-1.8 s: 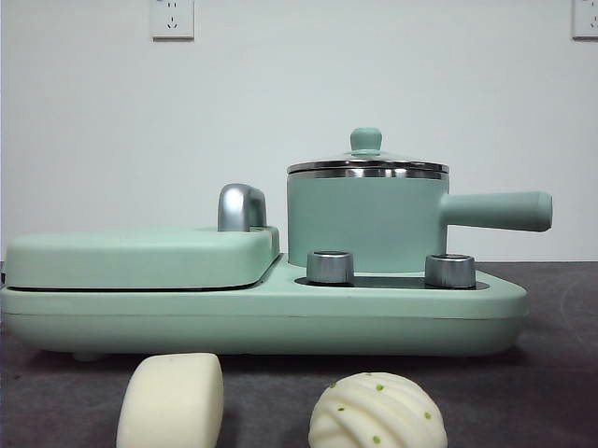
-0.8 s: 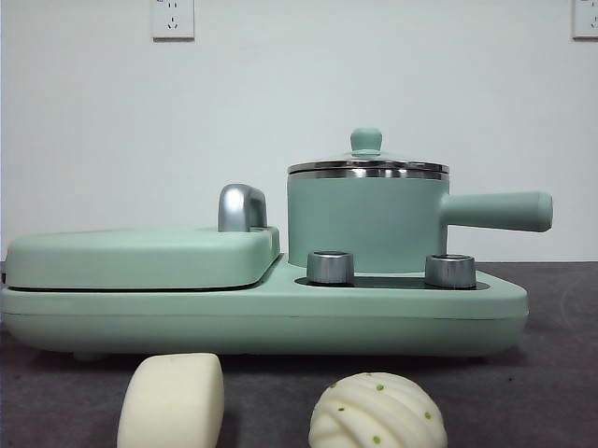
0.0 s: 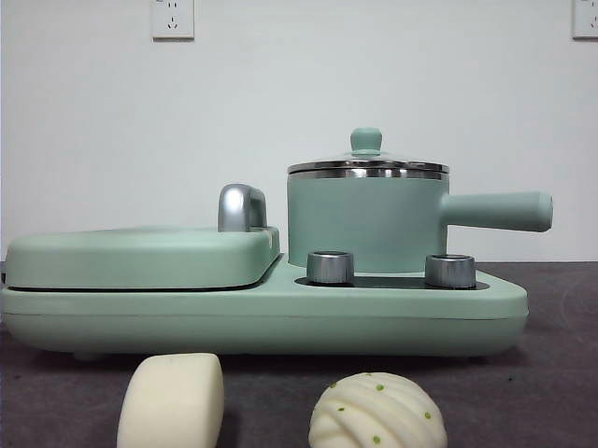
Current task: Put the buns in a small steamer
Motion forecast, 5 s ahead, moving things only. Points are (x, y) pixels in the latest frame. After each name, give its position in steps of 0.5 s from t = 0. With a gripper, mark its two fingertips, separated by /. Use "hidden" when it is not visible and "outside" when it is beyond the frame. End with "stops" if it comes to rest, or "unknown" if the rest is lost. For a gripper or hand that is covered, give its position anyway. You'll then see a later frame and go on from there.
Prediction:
glass lid with green knob: (368, 157) (368, 157) (368, 157) (368, 157) (368, 157) (368, 157) (368, 157) (368, 157) (368, 157) (365, 127) (304, 102)
left gripper: outside (78, 10)/(117, 0) (105, 41)/(152, 0) (170, 75)/(227, 13) (244, 85)/(304, 31) (300, 103)/(361, 64) (329, 137)/(388, 113) (342, 149)/(387, 132) (351, 150)/(384, 140) (348, 115)/(376, 107) (291, 87)/(316, 79)

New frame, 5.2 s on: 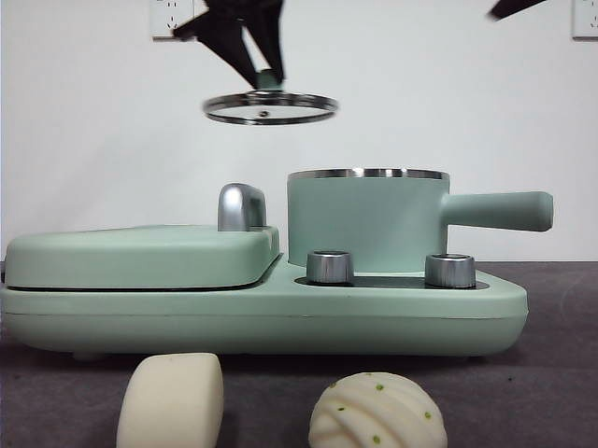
glass lid with green knob: (270, 104) (182, 101) (169, 101) (166, 101) (165, 101) (165, 101) (165, 101) (167, 101) (175, 100) (182, 100) (183, 100)
plain white rectangular bun: (171, 406) (171, 406) (171, 406) (152, 360) (277, 218) hidden hidden hidden hidden hidden hidden
left gripper: (258, 89)/(281, 82) (172, 88)/(194, 82) (159, 88)/(182, 83) (155, 88)/(179, 83) (155, 88)/(178, 83) (155, 88)/(178, 83) (155, 88)/(178, 83) (156, 88)/(179, 83) (165, 87)/(188, 82) (172, 86)/(195, 81) (173, 86)/(196, 81)
right gripper: (411, 0)/(491, 17) (175, 163)/(320, 222) (123, 352)/(248, 361) (131, 327)/(203, 325) (267, 197)/(305, 200) (337, 170)/(363, 173) (324, 179)/(372, 188) (323, 70)/(393, 100) (416, 67)/(504, 115) (387, 305)/(504, 306) (342, 440)/(437, 407)

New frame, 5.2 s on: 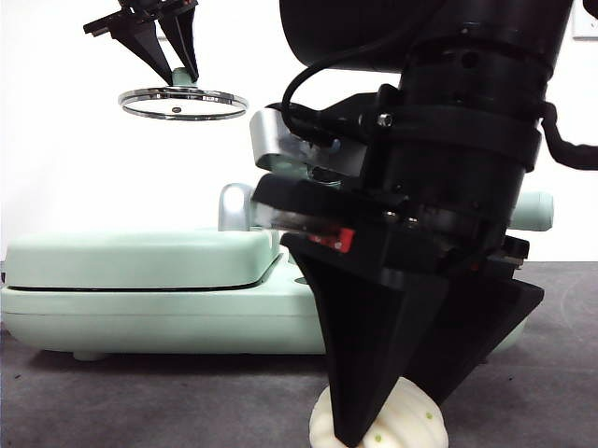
glass lid with green knob: (183, 100) (183, 100) (183, 100) (183, 100) (183, 100) (183, 100) (185, 99) (215, 96) (285, 88) (361, 79) (369, 137)
swirled bun with green specks: (378, 419) (382, 178) (400, 145) hidden hidden hidden hidden hidden hidden hidden hidden
left gripper: (173, 86)/(196, 81) (173, 86)/(196, 81) (173, 86)/(196, 81) (173, 86)/(196, 81) (173, 86)/(196, 81) (173, 86)/(196, 81) (174, 85)/(198, 81) (202, 80)/(227, 75) (268, 68)/(296, 62) (339, 54)/(372, 48) (352, 118)/(381, 114)
right gripper: (350, 445)/(425, 413) (357, 183)/(421, 170) (381, 146)/(426, 141) (389, 181)/(424, 180) (387, 189)/(422, 189) (380, 188)/(424, 189) (378, 133)/(434, 138) outside outside outside outside

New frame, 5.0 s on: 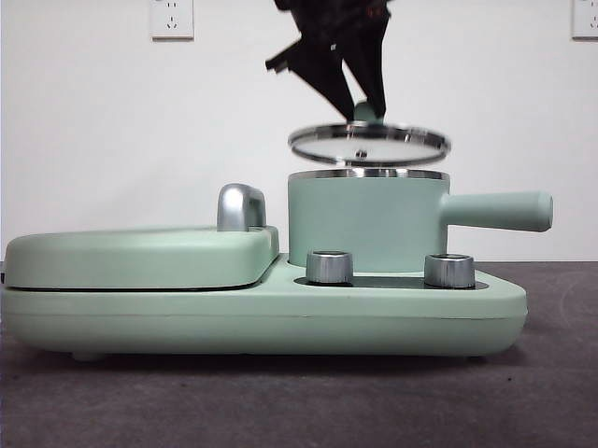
glass lid with green knob: (369, 140) (367, 153) (369, 156) stops
left gripper: (352, 121)/(381, 117) (350, 142)/(378, 136) (353, 148)/(381, 141) (335, 124)/(373, 110) outside outside outside outside outside outside outside

